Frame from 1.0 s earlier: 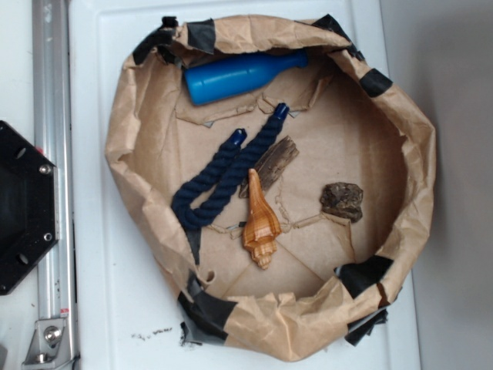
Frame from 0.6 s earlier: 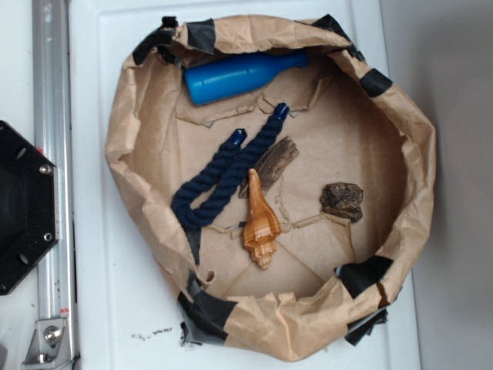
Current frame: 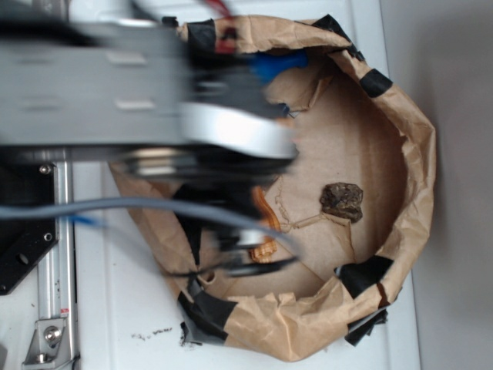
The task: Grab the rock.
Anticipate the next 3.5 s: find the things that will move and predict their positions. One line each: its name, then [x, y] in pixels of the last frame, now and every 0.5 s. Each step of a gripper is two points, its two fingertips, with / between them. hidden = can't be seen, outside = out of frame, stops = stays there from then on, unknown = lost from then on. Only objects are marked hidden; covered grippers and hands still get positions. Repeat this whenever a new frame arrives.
orange spiral seashell: [261, 224] [261, 224] [261, 224] [250, 226] [258, 226] stops
black robot gripper: [250, 173]/[250, 92] [364, 184]/[358, 105] [356, 199]/[340, 127] [326, 201]/[320, 137] [327, 176]/[314, 112] [359, 181]/[345, 121] [362, 181]/[354, 127] [343, 162]/[339, 92]

